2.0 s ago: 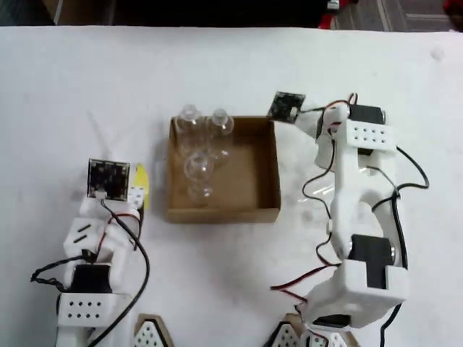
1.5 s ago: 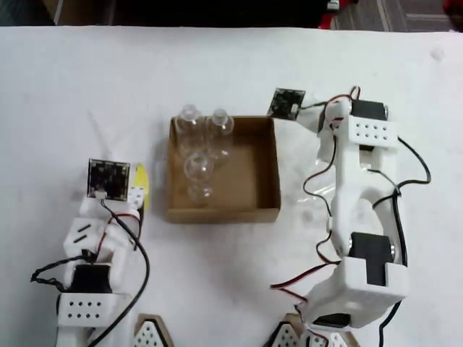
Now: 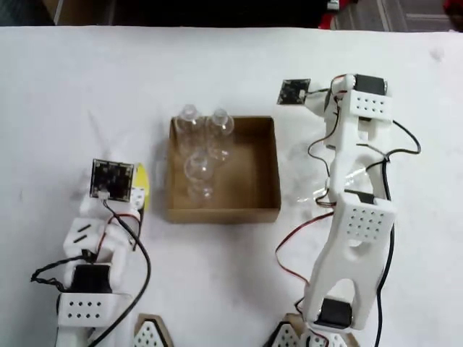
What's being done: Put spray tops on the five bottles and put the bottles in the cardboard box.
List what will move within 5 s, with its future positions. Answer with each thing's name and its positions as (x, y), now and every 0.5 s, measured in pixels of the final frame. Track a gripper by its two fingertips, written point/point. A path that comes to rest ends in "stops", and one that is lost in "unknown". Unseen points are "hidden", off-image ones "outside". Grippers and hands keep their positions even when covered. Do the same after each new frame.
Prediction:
clear plastic bottle: (335, 150) (335, 150) (335, 150) (335, 150) (335, 150) (335, 150) (337, 150) (338, 150) (349, 150) (342, 139) (318, 131)
clear spray top with tube: hidden hidden hidden hidden hidden hidden hidden hidden (378, 167) (386, 170) (389, 171)
right gripper: (341, 158)/(349, 124) (349, 159)/(359, 126) (349, 159)/(358, 126) (345, 161)/(350, 127) (340, 164)/(337, 130) (335, 166)/(327, 132) (337, 166)/(330, 133) (340, 166)/(332, 134) (338, 162)/(333, 139) (329, 149)/(327, 129) (303, 131)/(306, 116)

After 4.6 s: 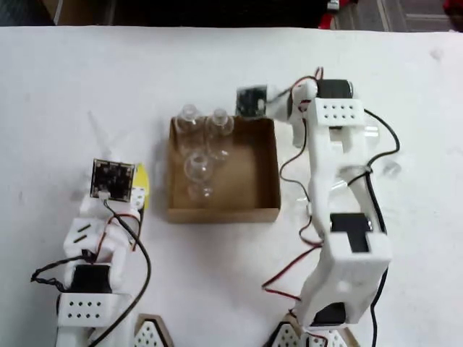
clear plastic bottle: (340, 136) (313, 129) (285, 122) (258, 116) (250, 126) (255, 130) (253, 134) (254, 134) stops
left gripper: (132, 163)/(140, 163) (133, 163)/(140, 163) (133, 163)/(140, 163) (133, 163)/(140, 163) (135, 164)/(142, 164) (142, 165)/(149, 166) stops
right gripper: (326, 146)/(326, 126) (297, 127)/(301, 113) (267, 109)/(277, 100) (238, 90)/(253, 87) (236, 100)/(251, 97) (243, 101)/(257, 99) (242, 108)/(257, 106) (244, 108)/(262, 104) (245, 108)/(266, 102) (242, 115)/(266, 105) (251, 124)/(277, 114)

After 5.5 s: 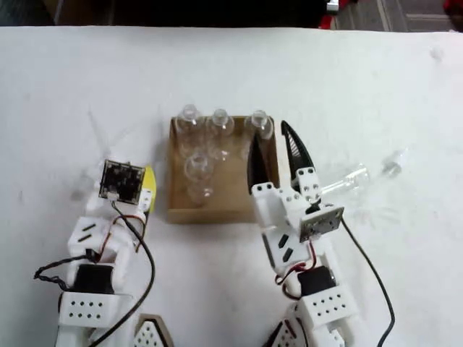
right gripper: (257, 132)/(283, 121) (258, 140)/(284, 131) (273, 139)/(293, 133) (288, 138)/(302, 135) (304, 137)/(310, 137) (308, 133)/(322, 134) (305, 137)/(353, 142) (305, 138)/(351, 143) (305, 135)/(333, 138) (317, 133)/(338, 135) (375, 131)/(431, 145)

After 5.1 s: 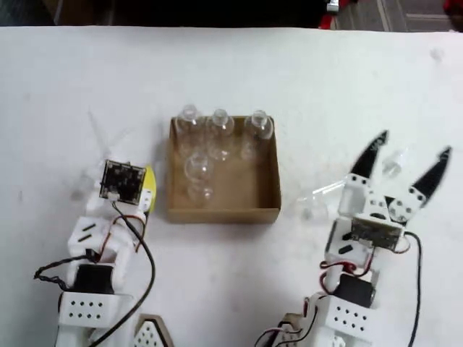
right gripper: (387, 130)/(450, 147) (414, 158)/(433, 144) (398, 198)/(407, 181) (377, 225)/(386, 205) (356, 239)/(368, 214) (344, 243)/(357, 215) (345, 226)/(356, 194) (340, 218)/(346, 184) (333, 213)/(333, 178) (331, 210)/(327, 176) (328, 207)/(321, 175)

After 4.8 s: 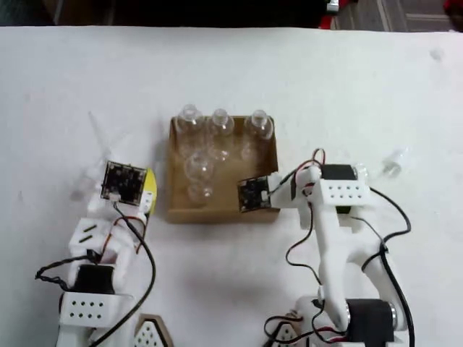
clear plastic bottle: (335, 188) (335, 188) (337, 191) (343, 194) (347, 186) (333, 175) (310, 165) (269, 159) (261, 167) (255, 173) (253, 177)
right gripper: (329, 208)/(323, 175) (329, 206)/(323, 175) (330, 206)/(325, 180) (330, 206)/(328, 185) (328, 194)/(330, 174) (308, 169)/(314, 150) (279, 145)/(289, 132) (239, 130)/(257, 120) (238, 138)/(255, 133) (238, 145)/(253, 142) (238, 152)/(252, 148)

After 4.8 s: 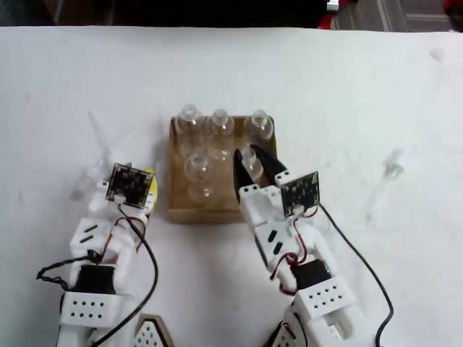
clear plastic bottle: (253, 175) (252, 181) (252, 181) (254, 180) (256, 181) (258, 183) stops
left gripper: (143, 166)/(150, 167) (143, 166)/(150, 167) (143, 166)/(150, 167) (143, 166)/(150, 167) (143, 166)/(150, 167) (143, 166)/(150, 167) (143, 166)/(150, 167) (136, 165)/(143, 166) (128, 163)/(136, 164) (125, 162)/(137, 164) (129, 163)/(153, 166)
right gripper: (237, 148)/(251, 145) (239, 157)/(252, 153) (239, 157)/(253, 153) (240, 157)/(254, 153) (241, 157)/(264, 151) (242, 158)/(283, 148) (246, 158)/(302, 147) (274, 155)/(331, 152) (309, 150)/(363, 159) (329, 148)/(380, 162) (326, 148)/(373, 158)

